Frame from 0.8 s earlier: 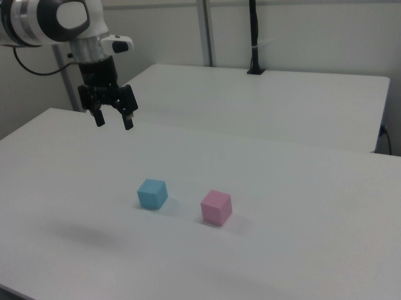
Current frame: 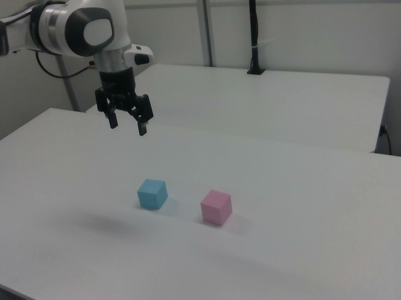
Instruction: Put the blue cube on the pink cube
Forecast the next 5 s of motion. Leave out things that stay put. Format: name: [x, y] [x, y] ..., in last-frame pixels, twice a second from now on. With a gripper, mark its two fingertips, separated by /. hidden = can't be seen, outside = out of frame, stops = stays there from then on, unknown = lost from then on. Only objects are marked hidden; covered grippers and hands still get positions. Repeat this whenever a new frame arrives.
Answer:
blue cube: [152, 194] [152, 194] [152, 194] [155, 189] [162, 177] [169, 165] [181, 166] [198, 180] [210, 189] [212, 190] [214, 191]
gripper: [141, 134]/[115, 128] [149, 135]/[123, 129] [154, 152]/[127, 148] [163, 184]/[136, 184] [159, 192]/[135, 191] [168, 181]/[150, 180] [206, 162]/[187, 161] [222, 185]/[202, 183] [219, 188]/[199, 185] [221, 189]/[202, 186] [227, 192]/[201, 187]

